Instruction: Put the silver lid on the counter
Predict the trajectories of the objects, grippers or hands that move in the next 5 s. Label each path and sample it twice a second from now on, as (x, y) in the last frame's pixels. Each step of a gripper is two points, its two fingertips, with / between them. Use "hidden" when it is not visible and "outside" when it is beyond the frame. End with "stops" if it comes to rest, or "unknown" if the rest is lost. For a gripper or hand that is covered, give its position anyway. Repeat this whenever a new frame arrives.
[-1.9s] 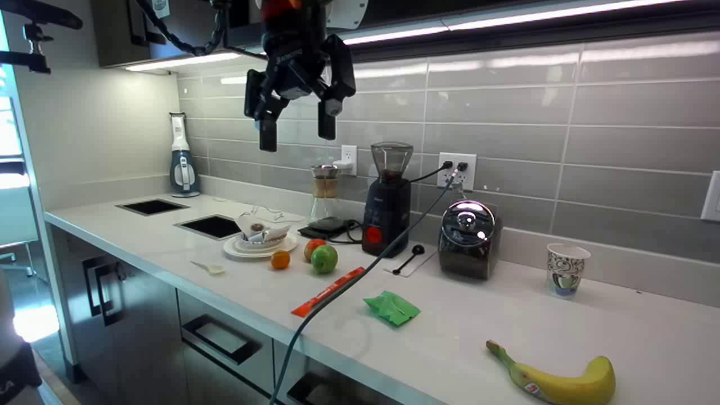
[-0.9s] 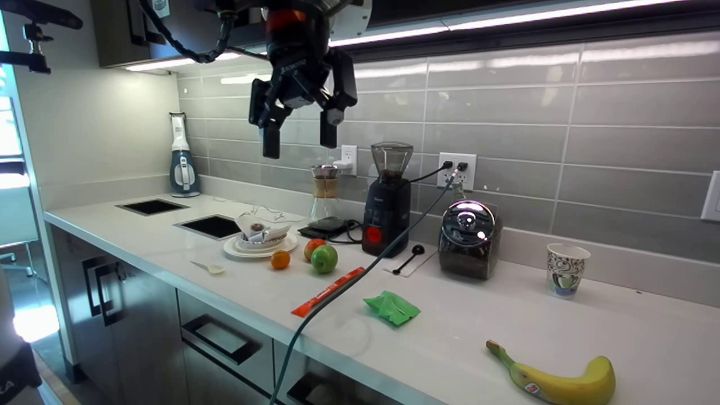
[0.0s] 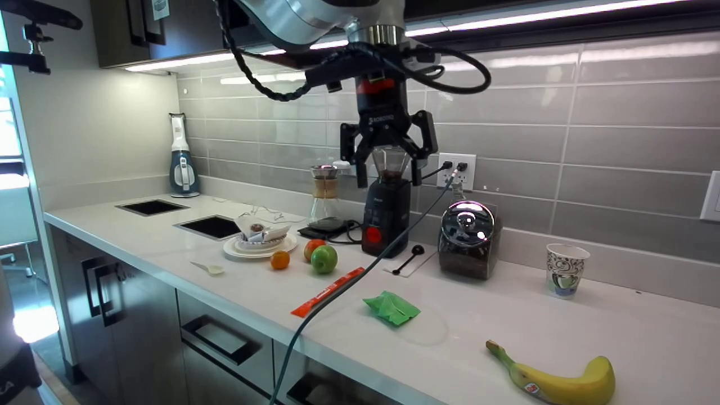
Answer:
gripper: (417, 186)/(367, 188) (445, 193)/(397, 191) (442, 199)/(399, 196) (451, 198)/(408, 197) (463, 209)/(424, 208) (466, 212)/(428, 209) (484, 212)/(445, 209) (483, 214)/(446, 212) (483, 217)/(446, 214) stops

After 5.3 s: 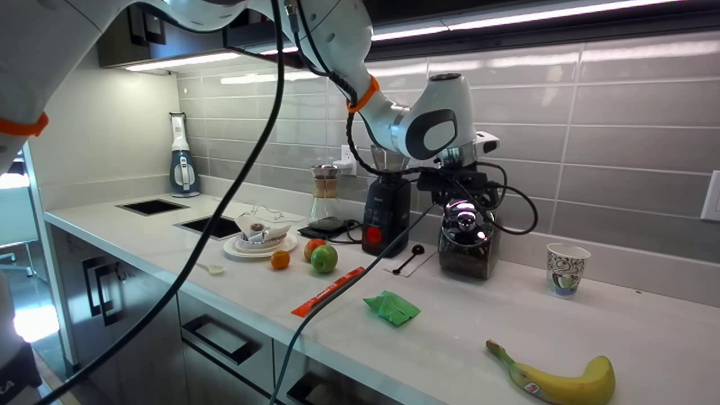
silver lid: (468, 223) (468, 223) (468, 223) (468, 222) (469, 221) (469, 220) (472, 218) (476, 221) (483, 236) (483, 266) (484, 296)
gripper: (485, 220)/(450, 217) (482, 223)/(452, 220) (476, 225)/(459, 223) (476, 225)/(459, 223) (475, 224)/(458, 222) (477, 221)/(459, 220) (481, 214)/(463, 213) (486, 215)/(466, 214) (494, 232)/(472, 229) (492, 267)/(471, 261) (492, 291)/(473, 283)

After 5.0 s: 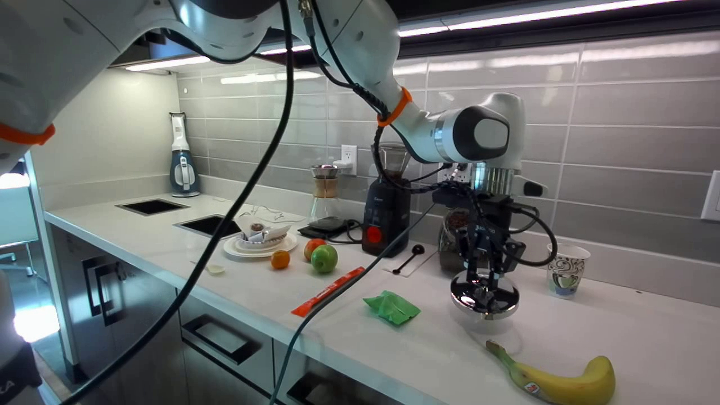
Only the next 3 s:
silver lid: (484, 296) (482, 305) (480, 311) stops
gripper: (492, 291)/(473, 283) (488, 299)/(470, 291) (488, 307)/(471, 298) (486, 309)/(469, 300) (488, 310)/(467, 299) (498, 305)/(464, 288) (508, 270)/(471, 256)

